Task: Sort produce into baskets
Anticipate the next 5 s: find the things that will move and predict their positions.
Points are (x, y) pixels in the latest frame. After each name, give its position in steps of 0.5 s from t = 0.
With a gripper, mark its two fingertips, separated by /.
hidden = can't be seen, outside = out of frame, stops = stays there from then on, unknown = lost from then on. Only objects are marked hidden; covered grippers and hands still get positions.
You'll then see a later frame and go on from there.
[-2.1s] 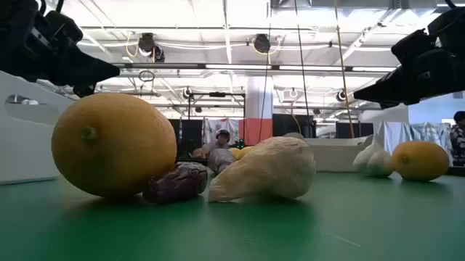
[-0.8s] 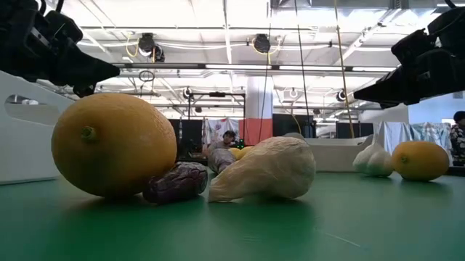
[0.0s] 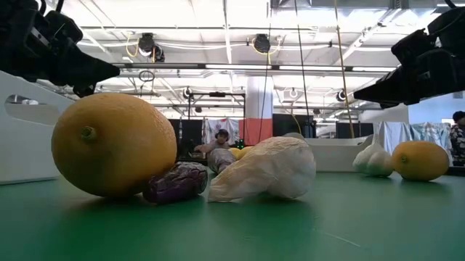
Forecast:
robot's left gripper: (118, 74)/(118, 74) (118, 75)/(118, 74) (118, 75)/(118, 74) (118, 74)/(118, 74) (120, 67)/(120, 66) (123, 66)/(123, 65) (127, 42)/(127, 41) (145, 56)/(143, 50) (151, 53)/(150, 45) (152, 55)/(150, 48) (151, 58)/(149, 51)
robot's right gripper: (353, 96)/(353, 96) (353, 96)/(353, 96) (353, 96)/(353, 96) (353, 96)/(353, 96) (352, 90)/(352, 90) (357, 78)/(356, 80) (364, 49)/(357, 57) (379, 66)/(366, 75) (404, 109)/(374, 114) (444, 134)/(398, 136) (455, 164)/(408, 160)

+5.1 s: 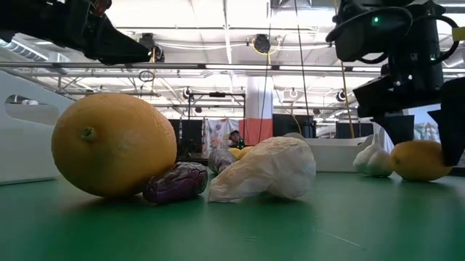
yellow-orange lemon: (421, 161) (403, 145) (337, 109) (283, 100) (303, 115) (310, 128) (311, 134) hidden hidden hidden hidden
robot's left gripper: (151, 58)/(149, 51) (151, 58)/(149, 51) (139, 79)/(139, 70) (132, 90)/(135, 83) (132, 90)/(135, 83) (132, 90)/(135, 83) (132, 90)/(135, 83) (132, 90)/(135, 83) (132, 90)/(135, 83) (130, 93)/(132, 87) (129, 94)/(131, 88)
robot's right gripper: (454, 166)/(410, 161) (440, 158)/(408, 156) (338, 106)/(323, 108) (283, 107)/(287, 104) (305, 121)/(313, 118) (306, 124)/(316, 122) (305, 125)/(318, 122) (287, 116)/(301, 122) (245, 98)/(262, 111) (211, 121)/(230, 127) (221, 146)/(240, 146)

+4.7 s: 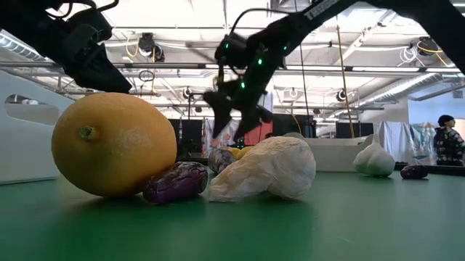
bright yellow lemon: (233, 157) (233, 157) (235, 157) (235, 148) (246, 136) (267, 117) (302, 102) (313, 113) hidden hidden hidden
robot's left gripper: (129, 94)/(131, 88) (129, 94)/(131, 88) (129, 94)/(131, 88) (129, 94)/(131, 88) (129, 94)/(131, 88) (132, 90)/(134, 83) (136, 87)/(142, 79) (136, 89)/(140, 82) stops
robot's right gripper: (215, 137)/(233, 140) (221, 152)/(240, 151) (222, 158)/(239, 157) (223, 154)/(236, 154) (232, 128)/(243, 127) (257, 126)/(265, 123) (293, 101)/(302, 99) (305, 117)/(316, 117) (301, 119)/(313, 119) (298, 117)/(310, 118) (274, 84)/(284, 93)

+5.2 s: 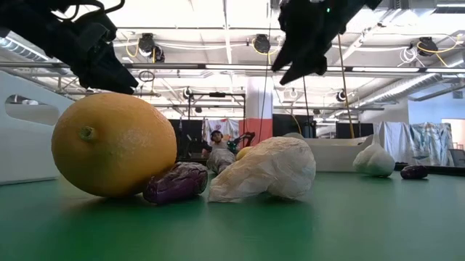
yellow-orange lemon: (114, 145) (114, 145) (114, 145) (115, 145) (115, 145) (119, 146) (119, 148) (118, 152) (169, 109) (246, 91) (283, 79)
robot's left gripper: (134, 92)/(138, 85) (137, 92)/(141, 85) (138, 96)/(142, 90) (138, 96)/(142, 89) (138, 97)/(142, 90) (140, 100)/(144, 93) (142, 101)/(146, 95) (144, 100)/(145, 93) (144, 100)/(145, 93) (147, 96)/(150, 88) (147, 98)/(150, 91)
robot's right gripper: (272, 71)/(279, 84) (247, 12)/(229, 31) outside/(137, 6) (141, 50)/(94, 53) (162, 103)/(93, 88) (169, 133)/(99, 113) (170, 143)/(111, 131) (160, 148)/(115, 139) (190, 100)/(156, 97) (248, 83)/(239, 89) (275, 69)/(278, 76)

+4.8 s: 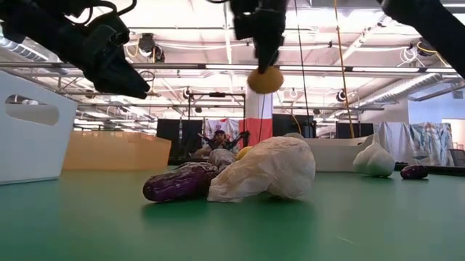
yellow-orange lemon: (265, 79) (305, 88) (327, 126) (331, 144) hidden hidden hidden hidden hidden hidden hidden
robot's left gripper: (147, 96)/(150, 89) (147, 103)/(150, 97) (156, 104)/(158, 98) (158, 110)/(161, 104) (158, 110)/(161, 105) (158, 110)/(160, 105) (161, 105)/(164, 99) (160, 49)/(152, 19) (130, 4)/outside (142, 9)/outside (141, 11)/outside
robot's right gripper: (262, 73)/(261, 79) (298, 82)/(301, 87) (321, 124)/(324, 127) (321, 130)/(328, 132) (321, 123)/(330, 128) (298, 98)/(314, 111) (340, 65)/(356, 87) (439, 23)/(454, 56) outside outside outside

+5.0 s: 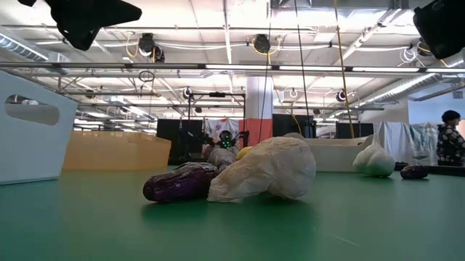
yellow-orange lemon: hidden hidden (340, 101) (322, 117) (325, 130) hidden hidden hidden hidden hidden hidden
robot's left gripper: (141, 11)/outside (145, 19)/outside (166, 66)/(165, 45) (168, 76)/(165, 64) (178, 91)/(176, 84) (185, 74)/(184, 66) (181, 78)/(179, 71) (153, 61)/(151, 51) (153, 53)/(149, 40) stops
robot's right gripper: outside outside (308, 99)/(319, 96) (321, 127)/(331, 119) (315, 137)/(329, 130) (300, 115)/(317, 115) (251, 98)/(271, 108) (238, 133)/(260, 139) (234, 151)/(257, 153) (239, 152)/(256, 154) (244, 147)/(255, 148)

